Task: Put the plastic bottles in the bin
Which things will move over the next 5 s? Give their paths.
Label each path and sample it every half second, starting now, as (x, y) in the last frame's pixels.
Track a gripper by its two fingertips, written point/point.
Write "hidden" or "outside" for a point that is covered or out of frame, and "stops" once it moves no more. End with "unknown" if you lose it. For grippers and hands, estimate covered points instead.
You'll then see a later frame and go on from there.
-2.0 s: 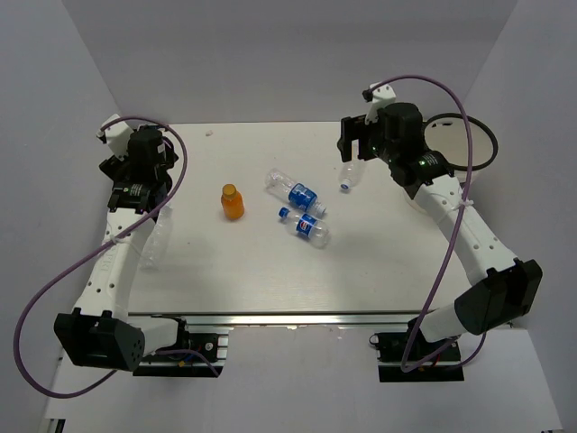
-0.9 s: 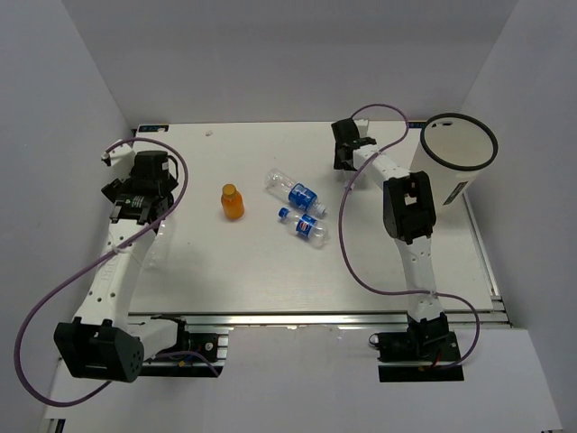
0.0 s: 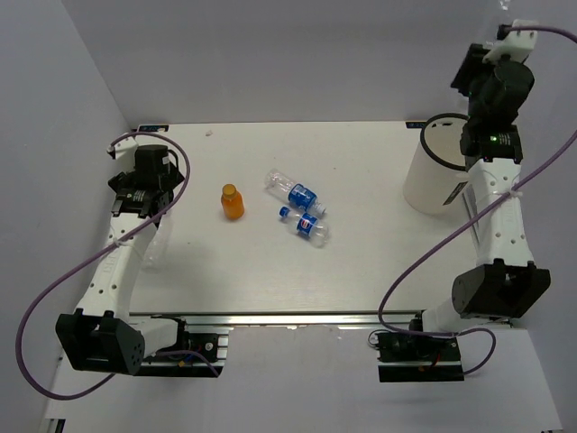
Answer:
Pepsi bottle with blue cap: (306, 226) (306, 226) (306, 226) (306, 226) (324, 203) (447, 92) hidden hidden hidden hidden hidden
blue-label bottle with white cap: (295, 192) (295, 192) (295, 192) (295, 192) (295, 192) (295, 192) (295, 192) (295, 194) (301, 186) (432, 77) (455, 136)
robot's left gripper: (140, 196)/(167, 175) (143, 195)/(169, 175) (146, 202)/(172, 182) (148, 213)/(174, 194) (148, 216)/(174, 196) (149, 211)/(174, 192) (148, 209)/(173, 190) (144, 211)/(169, 192) (128, 225)/(151, 204) (122, 230)/(146, 211) (129, 234)/(154, 217)
robot's right gripper: (462, 61)/(487, 64) (453, 101)/(487, 105) (305, 163)/(328, 143) (299, 231)/(315, 214) (302, 229)/(315, 216) (420, 90)/(446, 91) (422, 114)/(457, 117) (289, 167)/(309, 151) (283, 190)/(290, 185) (432, 60)/(452, 60) (451, 108)/(480, 114)

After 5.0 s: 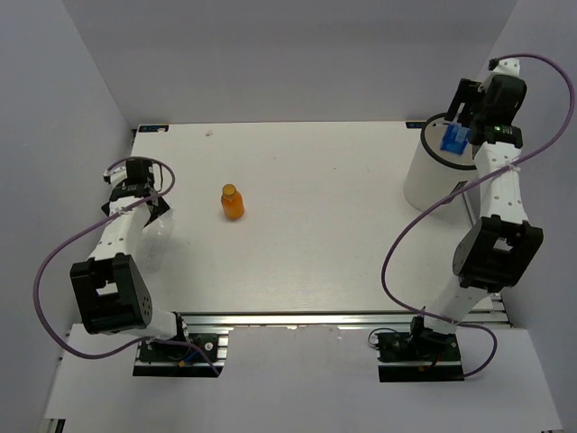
large clear bottle: (157, 237) (157, 237) (163, 228) (232, 169) (272, 164) (310, 139) (438, 81) (468, 122) (460, 129) (451, 132) (444, 138)
robot's left gripper: (128, 233)/(153, 216) (143, 239)/(170, 229) (158, 224)/(172, 219) (214, 154)/(227, 157) (275, 169)/(284, 177) (275, 171)/(293, 184) (218, 155)/(250, 156) (219, 180)/(248, 177) (218, 186)/(247, 182) (221, 185)/(249, 181) (224, 193)/(251, 190)
robot's right gripper: (453, 106)/(482, 112) (448, 92)/(481, 96) (413, 93)/(444, 92) (307, 137)/(322, 124) (277, 150)/(283, 135) (269, 143)/(274, 135) (438, 45)/(462, 48) (483, 99)/(507, 105) (474, 90)/(499, 91) (460, 91)/(483, 91) (442, 113)/(474, 112)

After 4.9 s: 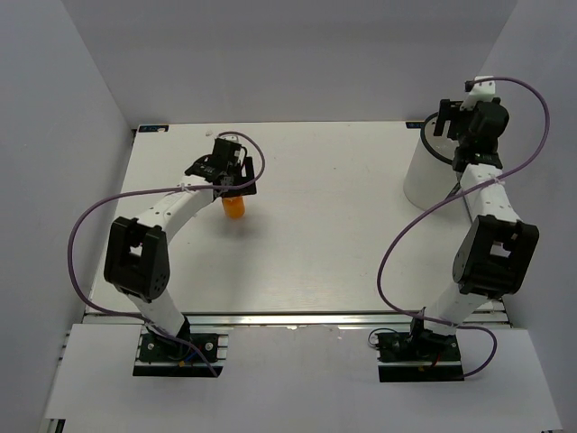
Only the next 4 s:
orange juice bottle: (233, 201) (235, 200) (269, 189) (296, 175) (300, 171) (453, 95) (487, 115) (463, 129) (462, 130)
robot's left gripper: (224, 193)/(251, 190) (227, 193)/(241, 191) (247, 185)/(260, 184) (286, 166)/(295, 171) (278, 157)/(297, 165) (224, 110)/(254, 108) (201, 155)/(229, 148) (197, 159)/(225, 152) (189, 165)/(216, 153)
robot's right gripper: (442, 116)/(474, 115) (452, 71)/(491, 67) (364, 138)/(386, 113) (298, 191)/(303, 164) (287, 180)/(294, 161) (440, 88)/(466, 87) (479, 108)/(504, 113) (470, 107)/(501, 111) (454, 142)/(487, 151)

